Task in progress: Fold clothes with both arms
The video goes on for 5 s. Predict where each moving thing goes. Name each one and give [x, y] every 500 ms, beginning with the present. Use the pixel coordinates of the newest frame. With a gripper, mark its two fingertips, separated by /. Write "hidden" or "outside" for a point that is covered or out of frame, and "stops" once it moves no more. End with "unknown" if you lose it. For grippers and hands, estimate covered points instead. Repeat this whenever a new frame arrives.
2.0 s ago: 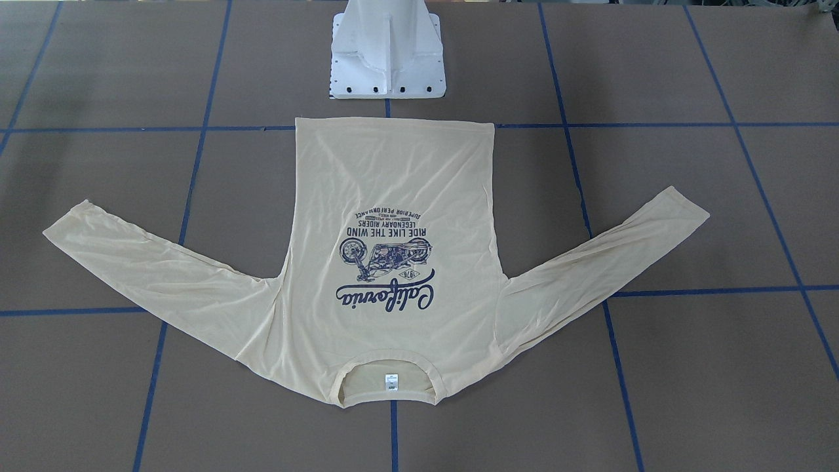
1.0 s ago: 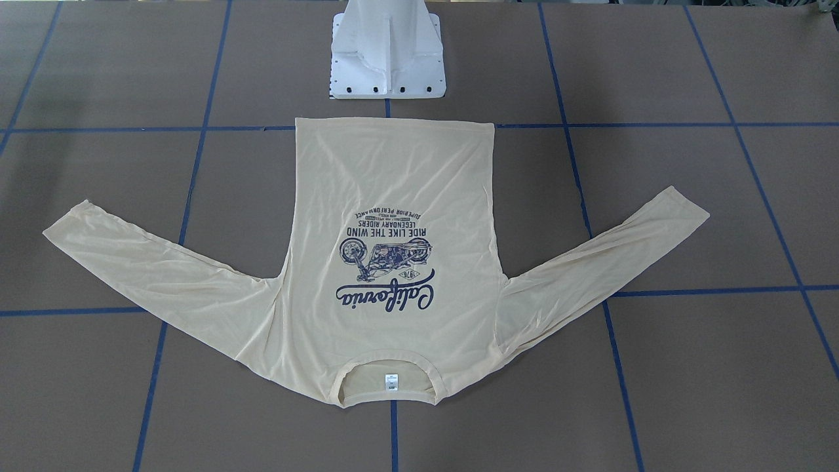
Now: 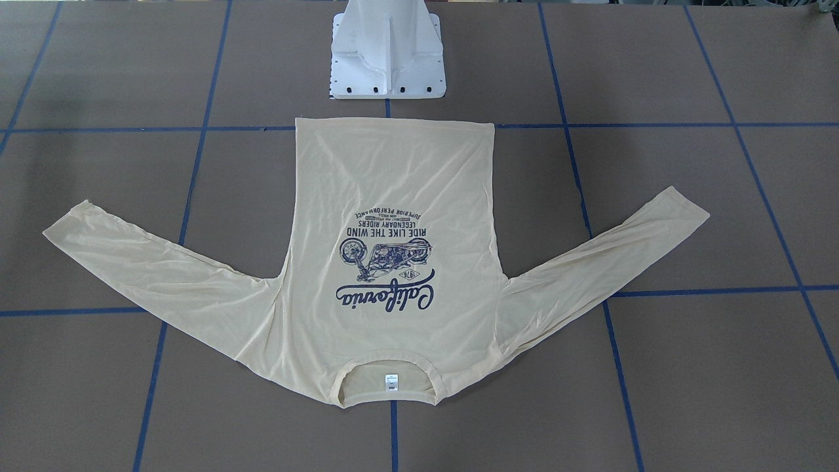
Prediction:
robot's right gripper: outside [33, 213]/outside [51, 231]/[4, 240] [64, 233]/[24, 241] [66, 231]/[34, 237] [63, 228]/[38, 233] [55, 231]/[51, 232] [54, 232]/[54, 232] [54, 233]/[52, 233] [63, 233]/[39, 238] [62, 234]/[40, 239]

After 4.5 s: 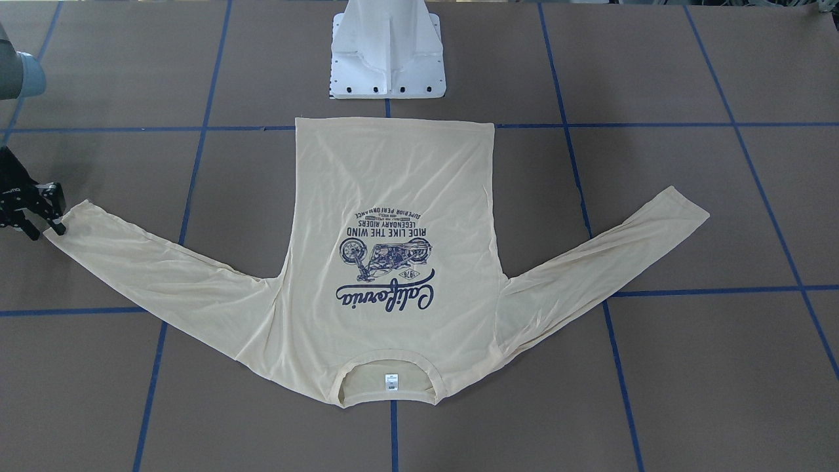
cream long-sleeve printed shirt: [385, 265] [385, 265] [385, 265] [386, 265] [387, 265] [400, 263] [413, 262] [420, 261] stops
robot's right gripper: [63, 233]/[39, 238] [61, 234]/[41, 239] [54, 236]/[51, 237] [50, 235]/[49, 235] [65, 233]/[64, 234] [218, 254]/[217, 254] [395, 283]/[394, 283] [480, 277]/[479, 277] [502, 272]/[500, 273] [524, 273]/[488, 274] [488, 279]/[427, 275]

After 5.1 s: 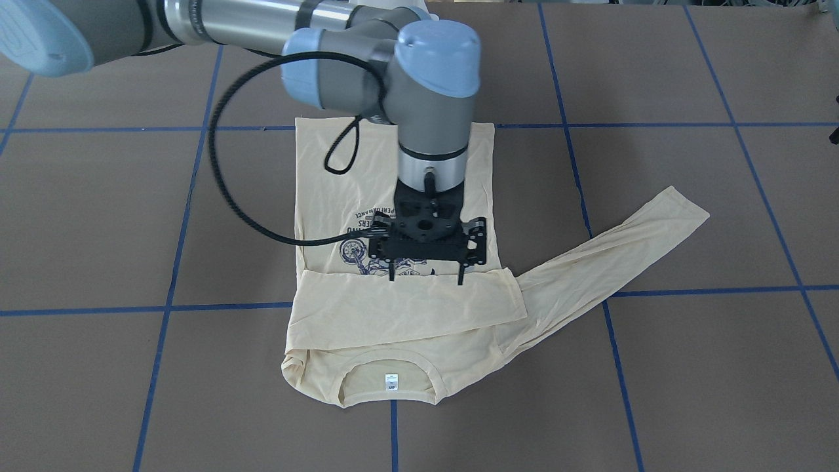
robot's left gripper: outside/[835, 144] [838, 208]/[778, 192] [784, 231]/[733, 216] [761, 228]/[715, 215] [731, 224]/[695, 215] [712, 222]/[684, 215] [711, 221]/[686, 216] [707, 221]/[689, 217] [696, 218]/[695, 217] [671, 211]/[670, 211] [580, 226]/[580, 226]
robot's right gripper: [462, 280]/[400, 277] [274, 249]/[211, 254] [125, 205]/[57, 217] [41, 186]/outside stops

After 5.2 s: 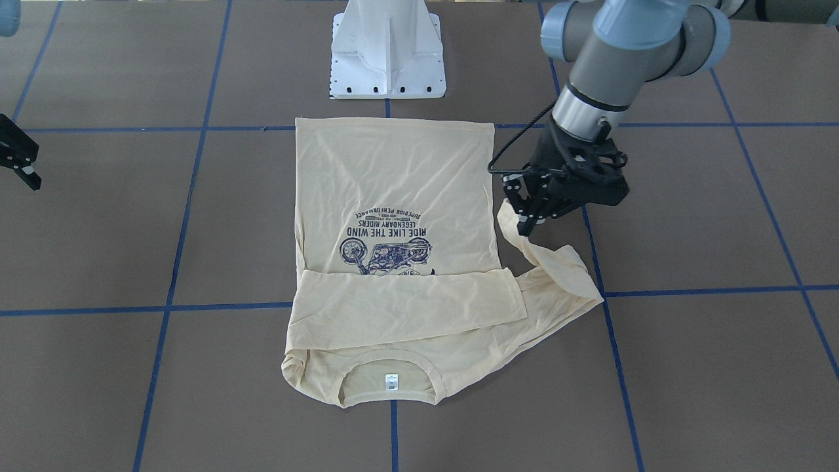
robot's left gripper: [522, 233]/[521, 233] [404, 263]/[404, 263] [345, 282]/[344, 282] [326, 289]/[325, 289] [319, 288]/[296, 293] [374, 254]/[320, 256] [488, 184]/[438, 173] [521, 159]/[477, 149] [514, 137]/[475, 130] [507, 135]/[474, 129] [503, 136]/[477, 132]
robot's right gripper: [37, 188]/outside [36, 190]/outside [37, 191]/outside [37, 193]/outside [38, 193]/outside [72, 190]/[7, 202] [189, 155]/[134, 163] [277, 116]/[228, 122] [287, 110]/[239, 113] stops

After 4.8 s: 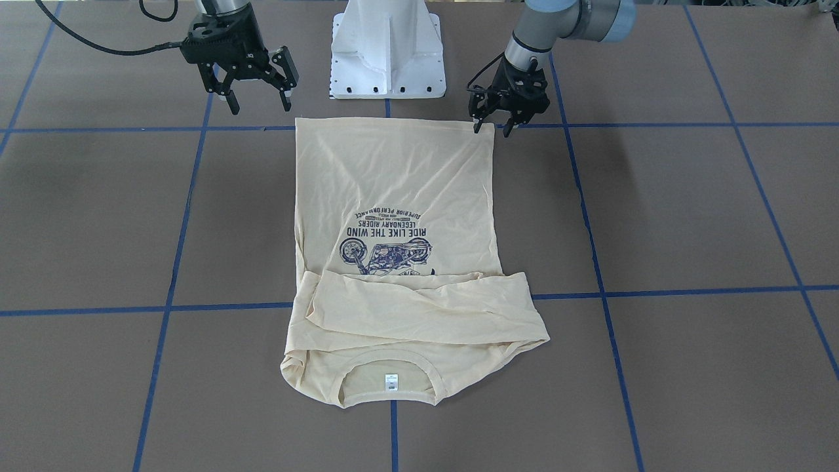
robot's left gripper: [505, 136]/[476, 132] [500, 135]/[477, 131] [496, 131]/[476, 128] [488, 128]/[479, 126] [480, 120]/[479, 120] stops
robot's right gripper: [287, 111]/[240, 114] [287, 111]/[240, 114] [287, 111]/[239, 114] [287, 111]/[239, 114] [292, 114]/[246, 116] [309, 121]/[271, 122] [307, 123]/[286, 123] [306, 122]/[287, 123] [306, 123]/[289, 123] [305, 124]/[290, 124] [299, 124]/[298, 124]

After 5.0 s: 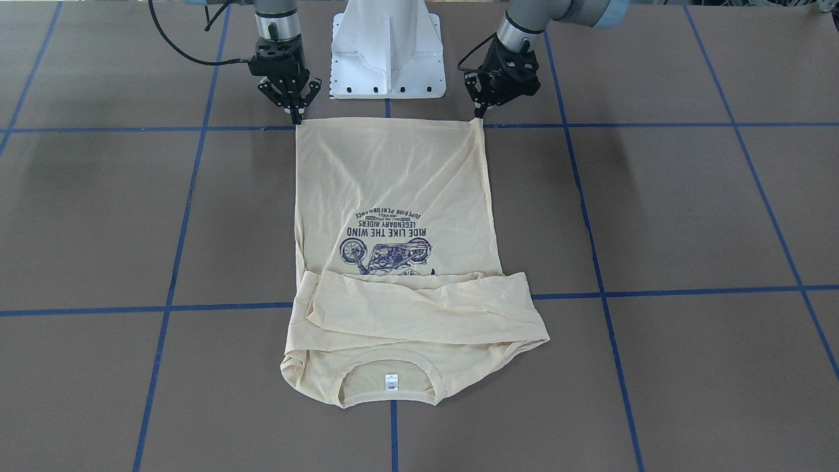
cream long-sleeve printed shirt: [400, 264] [399, 252] [398, 239] [390, 168] [391, 184] [394, 207] [397, 228] stops
robot's left gripper: [478, 117]/[478, 117] [476, 113]/[475, 113] [469, 65]/[469, 65] [467, 11]/[466, 11] [467, 48]/[467, 48] [484, 116]/[484, 116] [501, 169]/[500, 169] [506, 221]/[506, 221] [505, 252]/[504, 252] [508, 255]/[507, 255] [514, 258]/[514, 258]
robot's right gripper: [299, 124]/[297, 124] [301, 118]/[301, 118] [293, 82]/[293, 82] [277, 6]/[277, 6] [297, 60]/[296, 60] [290, 129]/[290, 129] [285, 200]/[285, 200] [288, 243]/[288, 243] [292, 271]/[292, 271] [290, 275]/[290, 275] [286, 275]/[286, 275]

